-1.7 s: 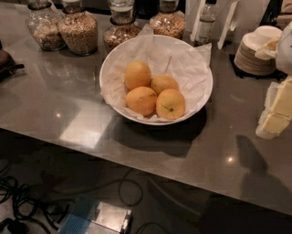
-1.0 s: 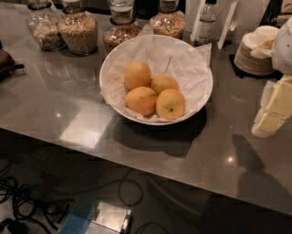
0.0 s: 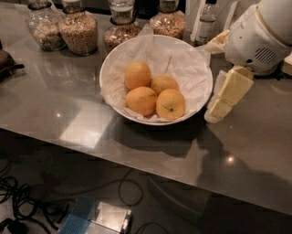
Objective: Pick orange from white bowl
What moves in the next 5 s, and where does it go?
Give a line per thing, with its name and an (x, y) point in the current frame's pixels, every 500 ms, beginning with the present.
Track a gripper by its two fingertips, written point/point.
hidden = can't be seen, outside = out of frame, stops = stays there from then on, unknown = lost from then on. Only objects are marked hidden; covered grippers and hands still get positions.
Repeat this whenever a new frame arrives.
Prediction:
robot gripper with yellow fingers: (211, 119)/(207, 48) (198, 112)/(201, 48) (184, 104)/(194, 48) (171, 98)/(187, 48) (166, 97)/(184, 49) (166, 97)/(185, 49) (169, 97)/(188, 50) (170, 97)/(191, 50) (166, 101)/(189, 56) (160, 106)/(186, 64) (154, 112)/(183, 71)

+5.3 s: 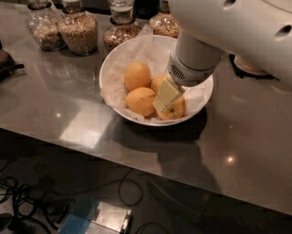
orange with star-shaped stem mark: (171, 105) (171, 105) (171, 105) (172, 105) (174, 105) (175, 106) (175, 106) (175, 105) (178, 104) (189, 99) (213, 84)
oval orange with dark scar: (141, 102) (141, 102) (141, 102) (142, 102) (143, 102) (143, 102) (143, 102) (144, 103) (145, 103) (148, 104) (151, 106)
yellowish orange: (138, 76) (138, 76) (138, 76) (138, 76) (138, 76) (138, 76) (138, 77) (137, 78) (138, 79) (139, 81) (140, 85)
robot gripper with yellow fingers: (159, 111)/(182, 80) (160, 110)/(181, 84) (148, 116)/(177, 79) (153, 115)/(181, 83) (158, 115)/(184, 88) (161, 115)/(186, 92) (162, 116)/(186, 93) (162, 115)/(187, 93) (164, 114)/(188, 93) (173, 107)/(195, 87) (196, 92)/(215, 71)

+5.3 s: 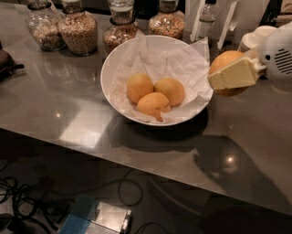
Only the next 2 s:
orange with star-shaped stem mark: (229, 74) (234, 66) (250, 51) (247, 36) (233, 50)
robot gripper with yellow fingers: (212, 83)/(229, 61) (216, 77)/(234, 52) (235, 66)/(252, 32) (238, 64)/(255, 10) (224, 95)/(239, 11)

